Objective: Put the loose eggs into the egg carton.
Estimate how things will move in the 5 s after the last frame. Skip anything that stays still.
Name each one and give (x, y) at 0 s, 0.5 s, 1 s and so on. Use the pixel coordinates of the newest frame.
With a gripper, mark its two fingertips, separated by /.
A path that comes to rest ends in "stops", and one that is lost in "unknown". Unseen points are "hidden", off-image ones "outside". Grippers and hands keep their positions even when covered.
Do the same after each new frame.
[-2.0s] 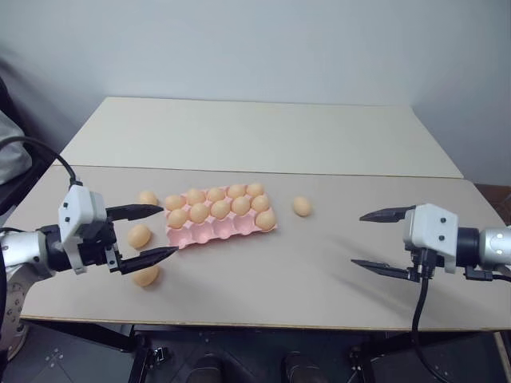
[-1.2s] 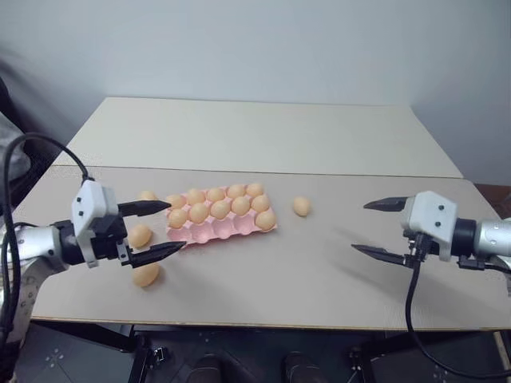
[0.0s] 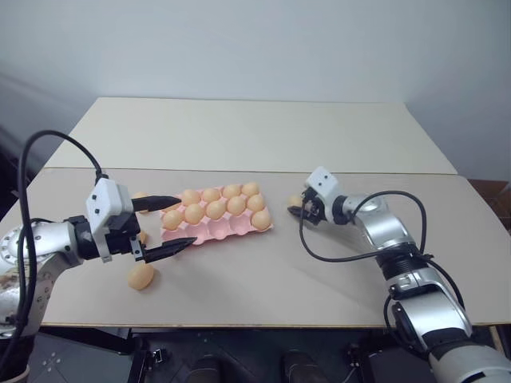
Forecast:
brown egg: (297, 205) (299, 197) (232, 210) (238, 221) (241, 223) (241, 223) (241, 223) (241, 223) (241, 223) (244, 223) (247, 223)
brown egg: (141, 276) (139, 278) (142, 275) (139, 277) (140, 278) (141, 277) (141, 275) (141, 275) (141, 276) (161, 254) (199, 217)
left gripper: (182, 200)/(198, 238) (169, 207)/(185, 244) (138, 208)/(159, 243) (140, 210)/(160, 244) (137, 221)/(157, 255) (139, 231)/(159, 264) (141, 241)/(160, 272) (148, 250)/(166, 278) (155, 259)/(169, 281) (177, 241)/(185, 256) (214, 204)/(222, 221)
right gripper: (302, 193)/(287, 208) (303, 189)/(289, 202) (235, 199)/(223, 217) (237, 195)/(218, 225) (260, 219)/(244, 251) (279, 225)/(268, 262) (298, 231)/(292, 273) (315, 235)/(311, 281) (317, 236)/(312, 280) (316, 229)/(308, 272) (317, 221)/(306, 263)

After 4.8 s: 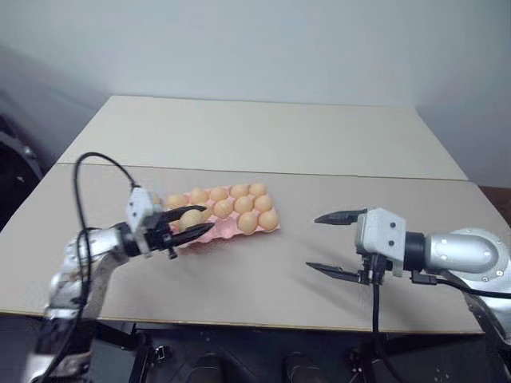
brown egg: (192, 221) (211, 212) (221, 219) (225, 227) stops
brown egg: hidden hidden (141, 239) (142, 236) (142, 236) (141, 237) (141, 237) (141, 236) (139, 233) (175, 218) (193, 218)
left gripper: (207, 208)/(215, 224) (224, 198)/(232, 216) (222, 189)/(232, 213) (180, 202)/(194, 233) (134, 229)/(153, 259) (122, 228)/(146, 252) (130, 214)/(156, 231) (143, 223)/(163, 236) (146, 223)/(159, 233) (189, 205)/(198, 217) (207, 203)/(215, 221)

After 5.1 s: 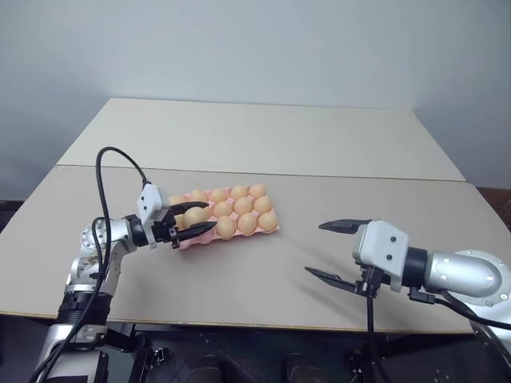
brown egg: (195, 219) (199, 231) stops
brown egg: hidden (147, 203) (149, 201) (150, 201) (150, 201) (150, 202) (149, 202) (149, 201) (144, 192) (170, 210) (176, 229)
left gripper: (209, 204)/(217, 223) (187, 197)/(201, 225) (135, 220)/(156, 250) (87, 237)/(122, 255) (94, 225)/(130, 237) (114, 208)/(148, 214) (134, 190)/(165, 191) (140, 194)/(165, 200) (137, 186)/(161, 192) (168, 201)/(187, 214) (186, 203)/(200, 228)
right gripper: (318, 227)/(304, 267) (318, 225)/(305, 265) (311, 223)/(300, 266) (302, 219)/(296, 261) (306, 220)/(300, 261) (314, 221)/(305, 263) (321, 223)/(311, 264) stops

